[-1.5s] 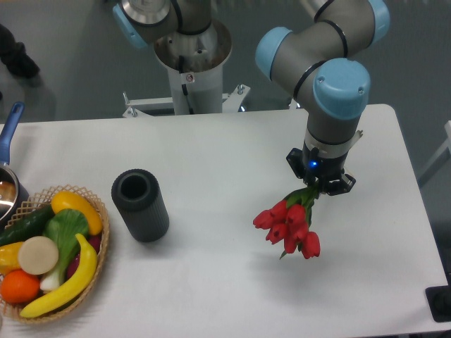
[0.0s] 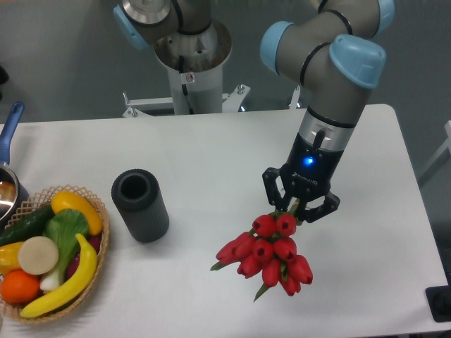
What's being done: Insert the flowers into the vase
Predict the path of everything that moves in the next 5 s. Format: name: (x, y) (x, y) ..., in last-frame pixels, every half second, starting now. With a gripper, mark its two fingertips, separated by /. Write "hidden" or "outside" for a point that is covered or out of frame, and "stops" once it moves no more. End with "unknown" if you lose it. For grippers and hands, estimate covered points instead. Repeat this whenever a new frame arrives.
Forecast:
red tulip bouquet: (273, 244) (255, 230) (238, 196) (210, 163) (173, 132) (135, 132) (112, 134) (105, 138) (107, 151) (113, 173) (117, 181)
gripper: (285, 228)/(285, 228) (263, 236)/(263, 236) (247, 216)/(247, 216) (212, 177)/(212, 177) (175, 151)/(175, 151) (138, 155)/(136, 153) (118, 156)/(116, 154) (112, 156)/(110, 153) (116, 171)/(113, 167) (122, 189)/(119, 185) (126, 196)/(122, 189)

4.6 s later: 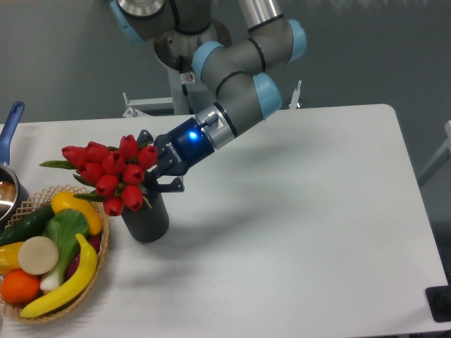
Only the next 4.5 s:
gripper: (123, 191)/(120, 186) (127, 197)/(122, 189) (131, 201)/(120, 183) (141, 206)/(120, 173) (148, 204)/(124, 168) (160, 202)/(135, 167) (174, 200)/(147, 167) (212, 199)/(181, 171) (290, 200)/(254, 181) (340, 197)/(301, 181)

